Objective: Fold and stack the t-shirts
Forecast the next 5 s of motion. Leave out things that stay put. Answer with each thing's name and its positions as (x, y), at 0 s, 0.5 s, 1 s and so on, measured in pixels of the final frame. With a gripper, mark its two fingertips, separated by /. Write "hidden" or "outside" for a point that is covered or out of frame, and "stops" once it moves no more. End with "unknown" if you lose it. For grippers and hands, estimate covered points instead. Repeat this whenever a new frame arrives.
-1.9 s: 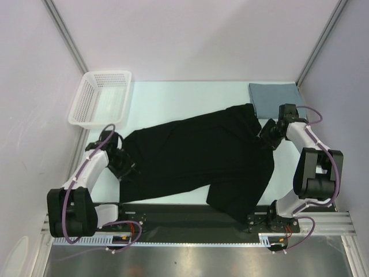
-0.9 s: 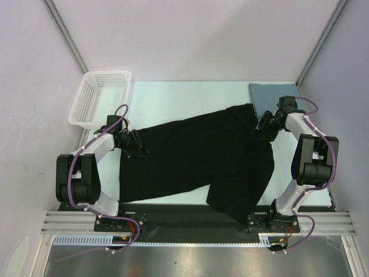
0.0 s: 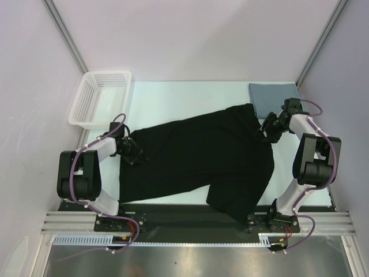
black t-shirt: (203, 158) (203, 158) (203, 158) (203, 158) (203, 158) (202, 158) (201, 150) (206, 129) (234, 115) (229, 156) (210, 172)
robot's left gripper: (144, 162)/(148, 159) (144, 160)/(146, 157) (145, 155)/(145, 155) (144, 149)/(144, 149) (143, 148)/(143, 148) (134, 125)/(134, 125) (125, 107)/(125, 107) (116, 77)/(116, 77) (70, 73)/(70, 73) outside (93, 91)/(93, 91)
robot's right gripper: (255, 134)/(262, 140) (255, 134)/(262, 140) (254, 135)/(261, 141) (256, 135)/(262, 142) (254, 137)/(257, 140) (254, 119)/(254, 119) (255, 73)/(255, 73) (278, 30)/(278, 30) outside outside (312, 8)/(312, 8)

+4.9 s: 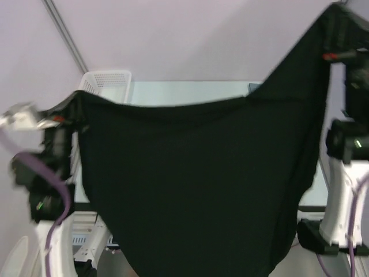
black t-shirt: (210, 173) (209, 163) (208, 159) (208, 159) (208, 164) (207, 169) stops
robot's left gripper: (77, 90)/(77, 90) (132, 112)/(132, 112) (133, 98)/(133, 98) (136, 106)/(136, 106) (135, 113)/(135, 113) (132, 125)/(132, 125) (131, 133)/(131, 133) (131, 135)/(131, 135) (131, 140)/(131, 140) (128, 143)/(131, 142) (137, 131)/(142, 129)
robot's right gripper: (334, 1)/(334, 1) (261, 69)/(261, 69) (259, 65)/(259, 65) (258, 78)/(258, 78) (263, 93)/(263, 93) (270, 116)/(270, 116) (271, 133)/(271, 133) (274, 137)/(274, 137) (273, 144)/(273, 144) (267, 159)/(270, 161) (267, 128)/(276, 135)

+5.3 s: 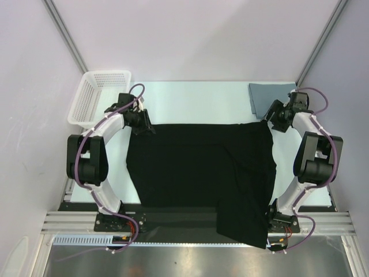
robot's left gripper: (151, 133)/(155, 132) (154, 137)/(157, 136) (152, 138)/(155, 137) (151, 140)/(154, 138) (148, 138)/(152, 136) (142, 114)/(148, 113) (137, 124)/(144, 123) (136, 125)/(144, 122) (140, 125)/(147, 118) (141, 126)/(147, 119) (141, 125)/(143, 123)
robot's right gripper: (262, 120)/(272, 127) (261, 124)/(267, 128) (263, 121)/(267, 124) (268, 125)/(268, 125) (272, 122)/(274, 123) (257, 111)/(263, 114) (229, 111)/(234, 112) (264, 115)/(269, 121) (263, 116)/(267, 123) (257, 114)/(261, 120) (266, 115)/(270, 121)

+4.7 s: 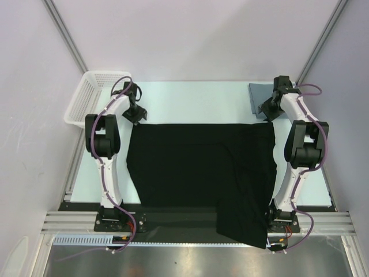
black t-shirt: (208, 172) (208, 172) (207, 170) (199, 159) stops
robot's left gripper: (141, 125)/(145, 120) (142, 124)/(142, 124) (141, 120)/(141, 120) (142, 100)/(142, 100) (138, 100)/(143, 97) (145, 127)/(152, 126) (136, 160)/(141, 160) (137, 161)/(142, 160) (136, 159)/(140, 159) (135, 160)/(135, 160) (129, 154)/(129, 154)
robot's right gripper: (261, 114)/(265, 120) (266, 116)/(270, 122) (266, 118)/(271, 124) (262, 118)/(267, 123) (246, 114)/(253, 118) (227, 150)/(234, 151) (228, 177)/(235, 177) (229, 180)/(236, 180) (229, 180)/(236, 180) (229, 190)/(235, 190) (221, 218)/(239, 213)

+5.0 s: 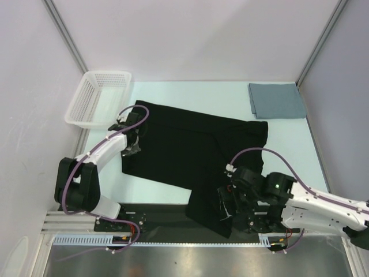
black t-shirt: (197, 158) (197, 158) (197, 158) (197, 152) (198, 147) (198, 144) (198, 140) stops
robot's left gripper: (128, 154)/(128, 154) (127, 155)/(127, 155) (122, 160)/(122, 160) (120, 156)/(120, 156) (113, 129)/(113, 129) (112, 130)/(112, 130) (118, 129)/(118, 129) (120, 121)/(120, 121) (121, 119)/(121, 119) stops
robot's right gripper: (221, 218)/(239, 214) (229, 222)/(236, 223) (226, 226)/(232, 226) (228, 214)/(228, 214) (246, 187)/(246, 187) (250, 167)/(250, 167) (252, 151)/(252, 151) (251, 144)/(251, 144) (251, 141)/(251, 141) (250, 134)/(250, 134) (250, 134)/(250, 134)

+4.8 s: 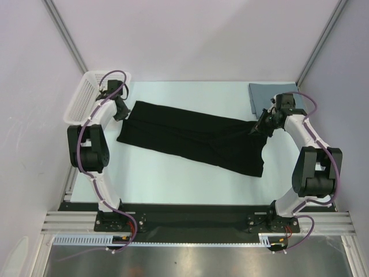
robot's left gripper: (123, 118)/(123, 118) (121, 114)/(126, 112) (135, 118)/(142, 116) (152, 135)/(155, 134) (154, 140)/(156, 140) (153, 140)/(156, 140) (153, 141)/(155, 140) (177, 138)/(186, 135) (217, 153)/(224, 148) (222, 155)/(227, 151) (225, 154)/(225, 154)
robot's right gripper: (250, 133)/(250, 133) (251, 134)/(252, 135) (255, 127)/(263, 131) (211, 140)/(212, 140) (206, 150)/(206, 150) (208, 141)/(208, 141) (208, 131)/(208, 131) (249, 111)/(259, 115) (257, 133)/(266, 139) (256, 135)/(264, 141) (255, 136)/(264, 142)

